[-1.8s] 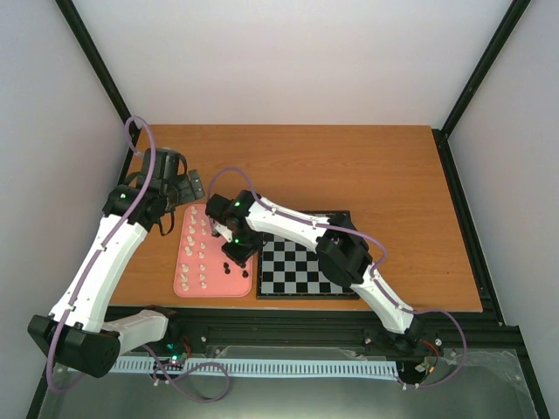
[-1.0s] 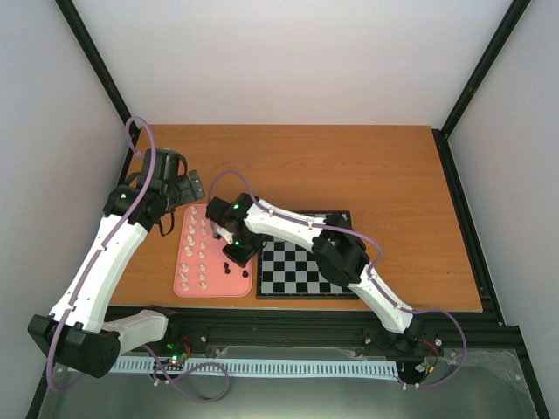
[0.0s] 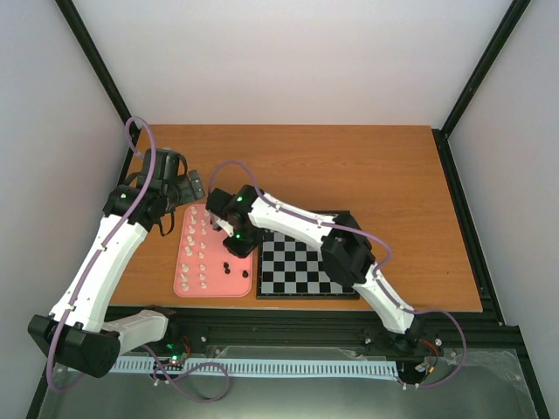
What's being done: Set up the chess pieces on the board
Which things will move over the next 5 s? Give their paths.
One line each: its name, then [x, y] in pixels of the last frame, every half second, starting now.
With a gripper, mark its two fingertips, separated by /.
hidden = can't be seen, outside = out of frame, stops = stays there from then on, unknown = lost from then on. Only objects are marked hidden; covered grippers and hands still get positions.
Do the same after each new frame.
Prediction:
robot's left gripper: [161, 193]/[197, 183] [162, 193]/[198, 183] [170, 195]/[204, 185] stops
robot's right gripper: [242, 256]/[246, 252] [296, 249]/[301, 246] [332, 273]/[338, 272] [341, 277]/[346, 277] [345, 276]/[351, 276] [346, 274]/[351, 274] [344, 273]/[349, 273] [344, 275]/[349, 274] [343, 275]/[350, 275] [339, 270]/[351, 270] [319, 238]/[337, 235]

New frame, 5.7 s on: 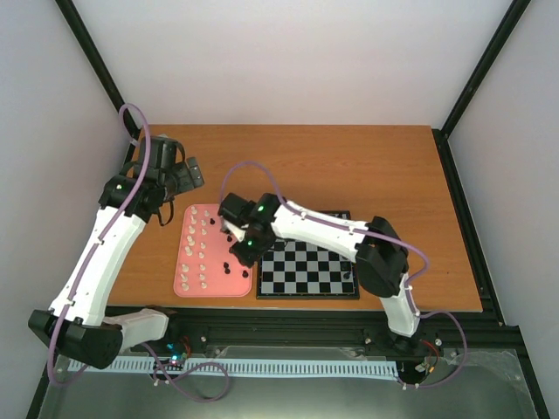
black chess rook: [245, 274] [245, 274] [245, 274] hidden hidden hidden hidden hidden hidden [348, 287] [348, 287]
robot's left gripper: [160, 181]/[196, 170] [158, 185]/[195, 174] [159, 187]/[195, 176] [159, 188]/[195, 177] [160, 189]/[196, 179] [160, 188]/[196, 177] [168, 190]/[203, 180] [172, 191]/[207, 181] stops
robot's right gripper: [242, 265]/[255, 253] [236, 279]/[247, 266] [239, 278]/[248, 267] [243, 275]/[248, 270] [245, 273]/[246, 271] [260, 249]/[263, 247] [327, 276]/[330, 276] [349, 288]/[352, 288] stops

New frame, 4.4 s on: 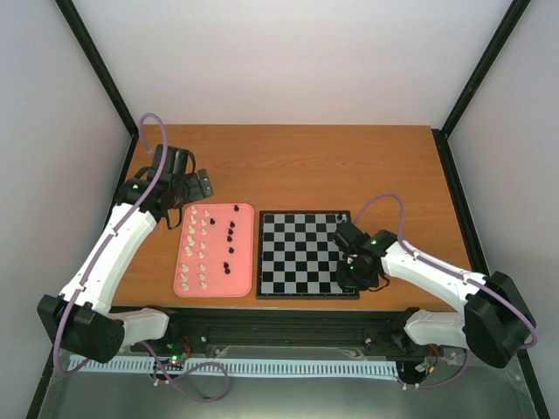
robot's right gripper: [347, 285]/[350, 285] [348, 285]/[351, 285] [344, 284]/[354, 284] [340, 285]/[350, 285] [344, 285]/[355, 285] [345, 285]/[356, 285] [332, 255]/[350, 254] [282, 206]/[296, 204] [233, 208]/[244, 204] [230, 213]/[240, 209] [229, 212]/[240, 208]

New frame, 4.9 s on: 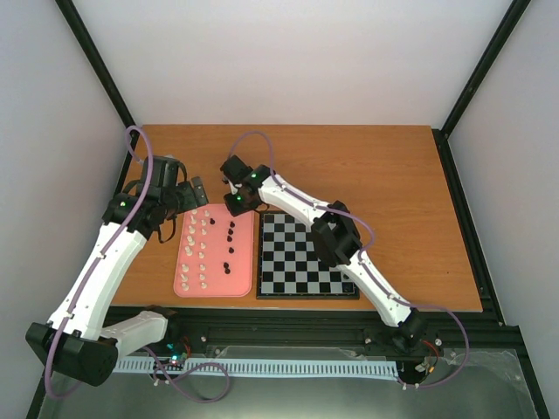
robot's right gripper: [230, 213]/[240, 209] [230, 208]/[237, 206] [233, 208]/[234, 207] [247, 202]/[248, 202] [313, 218]/[314, 217] [324, 216]/[325, 216] [328, 216]/[330, 216] [332, 215]/[333, 215] [330, 214]/[333, 214] [328, 214]/[336, 214] [306, 191]/[315, 190]

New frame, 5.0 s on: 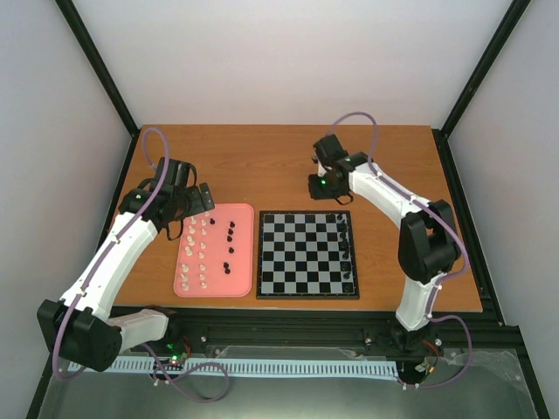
black chess pawn: [232, 224] [232, 224] [232, 224] [232, 224] [232, 224] hidden hidden hidden hidden hidden [330, 226]
robot's right gripper: [312, 194]/[321, 193] [240, 210]/[249, 207] [225, 220]/[233, 216] [228, 227]/[235, 224] [231, 225]/[232, 225] [240, 210]/[241, 210] [309, 226]/[310, 226] [323, 224]/[324, 224] [331, 226]/[332, 226] [332, 228]/[333, 228] [330, 224]/[331, 224]

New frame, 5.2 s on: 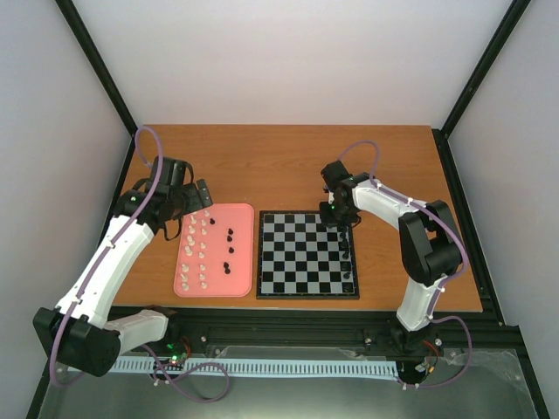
robot's right gripper: [330, 224]/[331, 224] [330, 225]/[332, 225] [329, 224]/[334, 224] [306, 203]/[321, 202] [235, 226]/[250, 219] [223, 231]/[235, 226] [222, 232]/[231, 228] [226, 233]/[232, 230] [229, 232]/[231, 231] [235, 221]/[236, 220] [306, 223]/[307, 223]

